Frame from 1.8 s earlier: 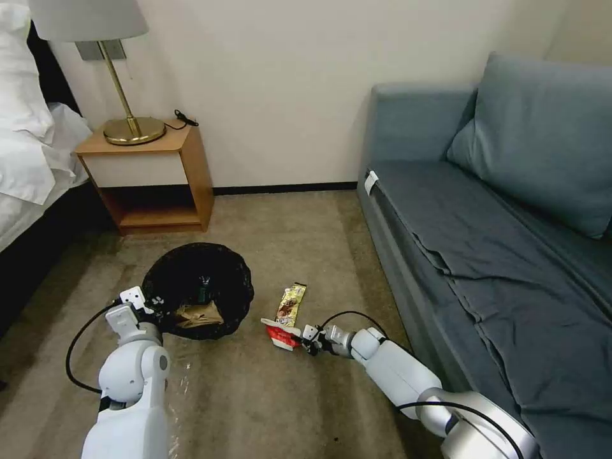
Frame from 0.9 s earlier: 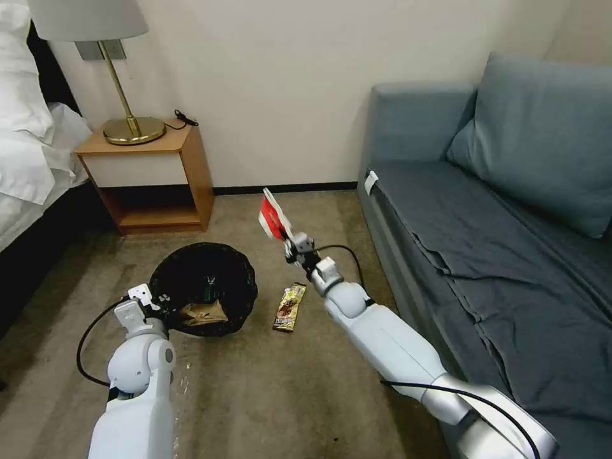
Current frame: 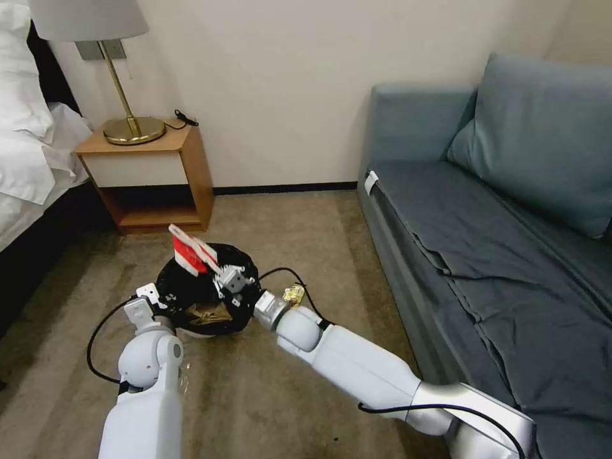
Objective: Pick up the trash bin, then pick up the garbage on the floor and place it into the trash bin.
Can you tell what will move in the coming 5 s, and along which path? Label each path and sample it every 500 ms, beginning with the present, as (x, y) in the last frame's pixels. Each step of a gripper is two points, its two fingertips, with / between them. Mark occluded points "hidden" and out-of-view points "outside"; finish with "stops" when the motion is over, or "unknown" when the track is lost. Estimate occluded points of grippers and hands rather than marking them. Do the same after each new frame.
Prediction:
red and white packet: (194, 252) (201, 271) (204, 281) (219, 302) (222, 308) (222, 310) (221, 311) (223, 311) (223, 312) stops
gold snack wrapper: (290, 307) (290, 307) (290, 307) (290, 307) (290, 307) (290, 307) (290, 307) (289, 310) (289, 321) (289, 334) (288, 339)
robot's right gripper: (204, 263)/(204, 263) (216, 274)/(212, 279) (230, 266)/(211, 286) (245, 261)/(217, 288) (258, 247)/(226, 268) (311, 272)/(280, 280) (320, 303)/(291, 311) (314, 317)/(287, 328) (310, 321)/(283, 333) (299, 324)/(273, 339) (299, 324)/(273, 336)

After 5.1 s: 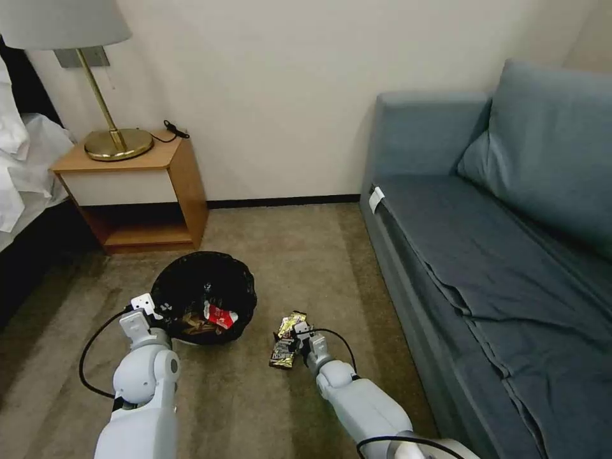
gold snack wrapper: (288, 339) (288, 339) (288, 339) (287, 340) (286, 338) (284, 325) (280, 295) (278, 229) (236, 207) (211, 232) (212, 260)
robot's right gripper: (301, 323)/(275, 334) (303, 330)/(277, 338) (301, 344)/(275, 354) (297, 349)/(276, 360) (291, 352)/(281, 357) (287, 354)/(287, 354) (286, 310)/(286, 310) (291, 239)/(291, 239) (234, 218)/(234, 218) (216, 256)/(216, 256) (229, 263)/(219, 268)

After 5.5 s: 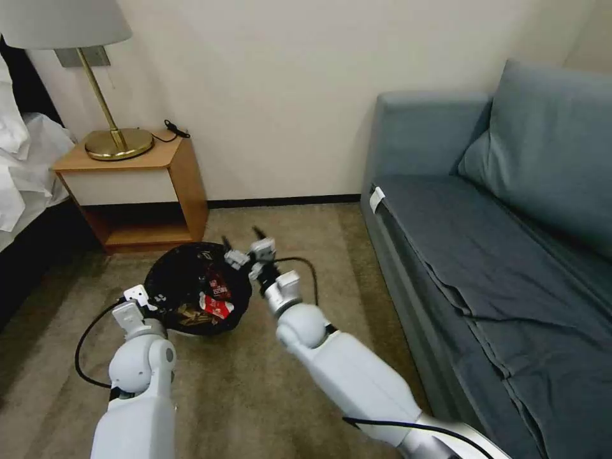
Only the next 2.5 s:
trash bin with black liner: (198, 289) (178, 278) (167, 275) (148, 283) (141, 288) (142, 289)
red and white packet: (216, 306) (198, 287) (184, 272) (165, 288) (158, 297) (159, 299)
gold snack wrapper: (212, 278) (191, 263) (173, 254) (148, 265) (137, 271) (136, 273)
robot's left gripper: (153, 294)/(154, 294) (136, 286)/(136, 285) (133, 290)/(134, 290) (112, 311)/(112, 310) (92, 313)/(104, 293) (113, 251)/(150, 242)
robot's right gripper: (257, 227)/(225, 237) (367, 239)/(333, 235) (420, 280)/(386, 273) (414, 287)/(380, 281) (409, 267)/(373, 264) (398, 248)/(360, 246)

